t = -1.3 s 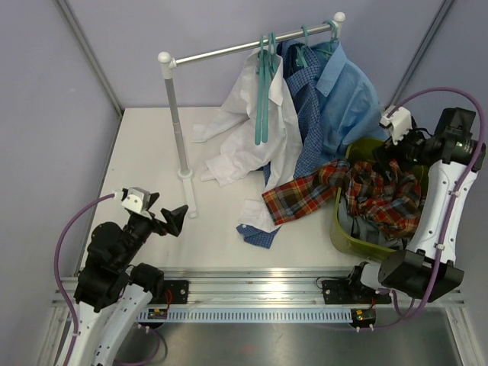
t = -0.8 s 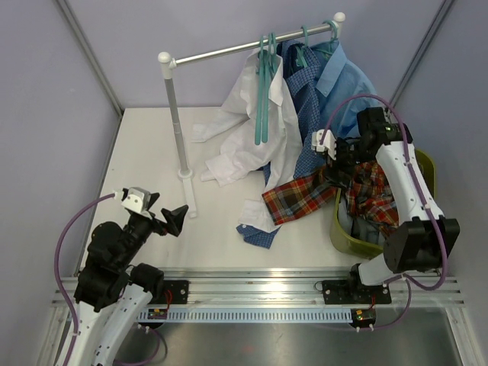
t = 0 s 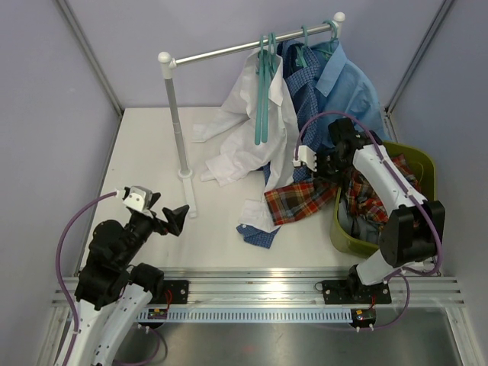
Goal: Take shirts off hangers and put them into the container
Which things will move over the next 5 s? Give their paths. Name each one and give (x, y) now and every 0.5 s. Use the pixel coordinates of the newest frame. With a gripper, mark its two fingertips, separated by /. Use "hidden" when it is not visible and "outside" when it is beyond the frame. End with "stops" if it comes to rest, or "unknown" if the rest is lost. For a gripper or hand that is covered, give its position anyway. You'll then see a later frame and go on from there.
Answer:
red plaid shirt: (352, 194) (360, 195) (367, 195) (374, 196) stops
teal hanger: (259, 91) (259, 91) (259, 91) (259, 91) (259, 91) (259, 91) (259, 91) (259, 91) (253, 90) (246, 89) (228, 91)
teal hanger: (266, 90) (266, 90) (266, 90) (266, 90) (266, 90) (266, 90) (266, 90) (266, 90) (259, 89) (252, 88) (235, 91)
robot's left gripper: (161, 194)/(188, 205) (160, 194)/(187, 205) (159, 194)/(187, 205) (161, 194)/(188, 206) (170, 186)/(195, 196) (184, 138)/(207, 142) (236, 99)/(264, 106) (250, 101)/(274, 111) (247, 102)/(252, 104) (232, 102)/(237, 103) (209, 106)/(214, 108)
robot's right gripper: (315, 183)/(315, 183) (329, 149)/(329, 149) (395, 134)/(395, 134) (388, 195)/(388, 195) (375, 210)/(381, 208) (388, 187)/(413, 177) (361, 187)/(384, 181) (351, 190)/(372, 185) stops

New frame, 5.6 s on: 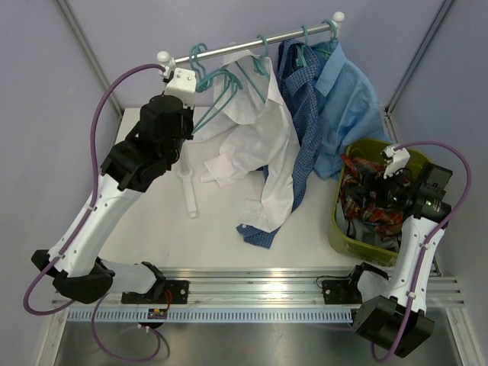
teal hanger: (260, 79) (262, 79) (263, 79) (260, 75) (258, 72) (263, 73) (267, 74) (267, 79) (267, 82) (267, 75) (269, 74)
robot's left gripper: (177, 112)/(182, 113) (171, 118)/(190, 121) (162, 124)/(197, 130) (137, 157)/(170, 163) (142, 176)/(172, 180) (145, 181)/(174, 185) (145, 183)/(174, 187) stops
robot's right gripper: (349, 192)/(370, 184) (335, 161)/(350, 140) (280, 124)/(299, 108) (254, 77)/(278, 70) (260, 89)/(273, 84) (263, 79)/(276, 75) (267, 75)/(281, 72) (268, 83)/(281, 78) (269, 88)/(282, 83) (265, 73)/(278, 68) (269, 73)/(281, 66)

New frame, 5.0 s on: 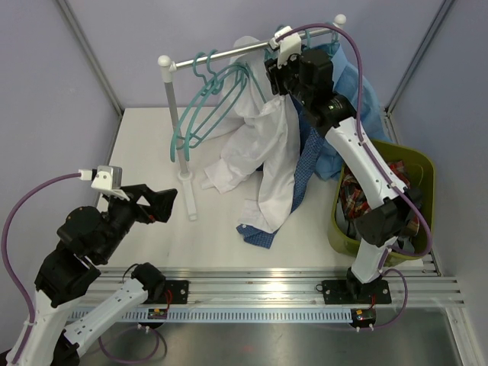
white shirt: (258, 134) (261, 141) (260, 152) (258, 165) (262, 179) (267, 187) (267, 187) (268, 187) (268, 187) (268, 188) (271, 198)
teal hanger: (202, 105) (203, 104) (200, 108) (203, 105) (208, 103) (210, 104) (212, 102) (213, 102) (209, 103) stops
teal hanger: (213, 104) (214, 103) (210, 105) (215, 100) (222, 98) (222, 102) (225, 100) (227, 99) (224, 101) stops
teal hanger: (268, 75) (272, 84) (268, 109) (262, 136) (265, 169) (272, 188) (271, 194) (271, 197) (271, 196) (270, 195) (262, 192)
robot's left gripper: (147, 185)/(176, 189) (149, 186)/(178, 189) (150, 186)/(178, 190) (151, 187)/(180, 191) (170, 193)/(196, 201) (205, 205)/(226, 211) (225, 209)/(244, 222) (237, 199)/(249, 228) (259, 199)/(262, 210) (265, 203)/(265, 204) (251, 190)/(251, 191)
robot's right gripper: (268, 74)/(280, 66) (276, 74)/(288, 65) (275, 103)/(286, 94) (266, 135)/(275, 129) (270, 167)/(271, 160) (278, 187)/(278, 187) (274, 180)/(274, 180) (273, 177)/(273, 177) (272, 178)/(272, 178) (273, 178)/(273, 178) (272, 163)/(281, 139)

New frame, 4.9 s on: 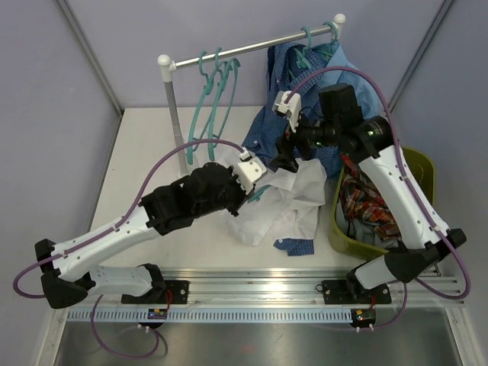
white shirt: (273, 197) (258, 210) (262, 212) (267, 209) (266, 209) (264, 214) (261, 214) (259, 213) stops
teal hanger: (205, 105) (209, 100) (207, 103) (206, 104) (210, 104) (208, 105) (213, 104) stops
teal hanger: (263, 192) (251, 192) (253, 193) (255, 194) (250, 190) (254, 190) (256, 198) (254, 203) (256, 205) (261, 201) (286, 168)
robot's left gripper: (252, 191)/(253, 192) (239, 184)/(240, 185) (239, 189)/(240, 189) (230, 202)/(231, 203) (215, 199)/(215, 200) (229, 194)/(229, 195) (236, 195)/(236, 196) (235, 198)/(235, 199) (234, 201)/(234, 202) (233, 199)/(234, 202) (199, 171)/(220, 198)
robot's right gripper: (271, 164)/(280, 140) (278, 200)/(287, 178) (276, 160)/(276, 160) (292, 136)/(292, 136) (289, 152)/(289, 152) (294, 172)/(303, 155) (288, 203)/(280, 175) (280, 213)/(269, 188) (278, 210)/(269, 186) (276, 200)/(275, 198) (317, 162)/(317, 159)

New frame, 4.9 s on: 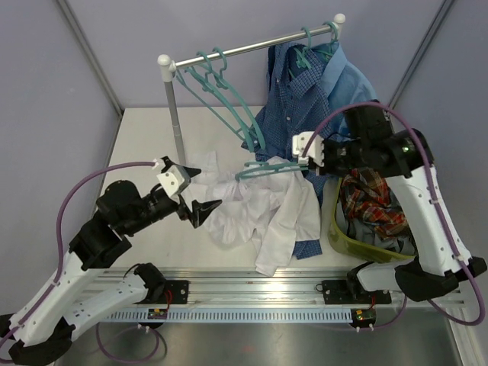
teal hanger: (284, 168) (302, 168) (318, 178) (318, 153) (304, 129) (286, 108) (269, 92) (260, 92) (251, 92) stops
robot's left gripper: (202, 171)/(222, 199) (193, 180)/(216, 203) (190, 185)/(213, 207) (186, 188)/(209, 211) (187, 193)/(210, 213) (188, 193)/(211, 213) (185, 197)/(208, 215) (188, 199)/(211, 216) (202, 207)/(225, 220) (228, 206)/(250, 219) (247, 209)/(258, 217)
robot's right gripper: (310, 169)/(310, 166) (327, 173)/(327, 170) (333, 187)/(334, 185) (339, 169)/(341, 168) (325, 133)/(326, 132) (297, 118)/(298, 116) (277, 99)/(278, 97) (268, 91)/(270, 90) (262, 109)/(269, 102) (303, 148)/(323, 126) (303, 202)/(315, 178)

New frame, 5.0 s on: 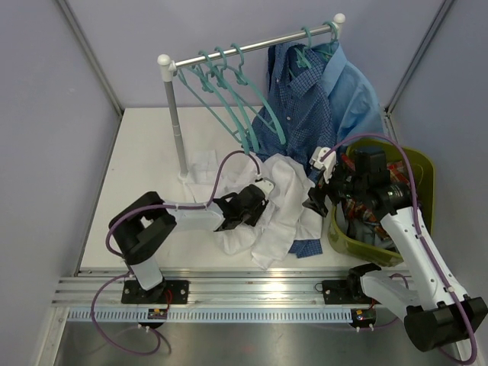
white shirt: (261, 206) (259, 216) (268, 197) (276, 184) (281, 187) (316, 138) (384, 114) (403, 129) (400, 149) (389, 169) (378, 189)
teal hanger: (212, 103) (214, 102) (215, 103) (213, 104) (214, 99) (220, 103) (217, 100) (223, 100) (223, 100) (221, 99) (219, 98)
robot's left gripper: (250, 210)/(257, 215) (257, 217)/(257, 217) (271, 181)/(271, 182) (302, 152)/(303, 153) (299, 144)/(306, 155) (204, 143)/(225, 173) (174, 184)/(199, 203) (181, 184)/(207, 201) (179, 185)/(205, 202) (179, 189)/(204, 207) (181, 191)/(205, 209)
robot's right gripper: (303, 203)/(315, 179) (304, 232)/(303, 204) (284, 213)/(280, 182) (275, 192)/(265, 165) (281, 178)/(279, 173) (324, 130)/(327, 124) (401, 95)/(410, 90) (431, 97)/(440, 93) (374, 175)/(378, 172) (354, 217)/(358, 215) (361, 206)/(377, 199)

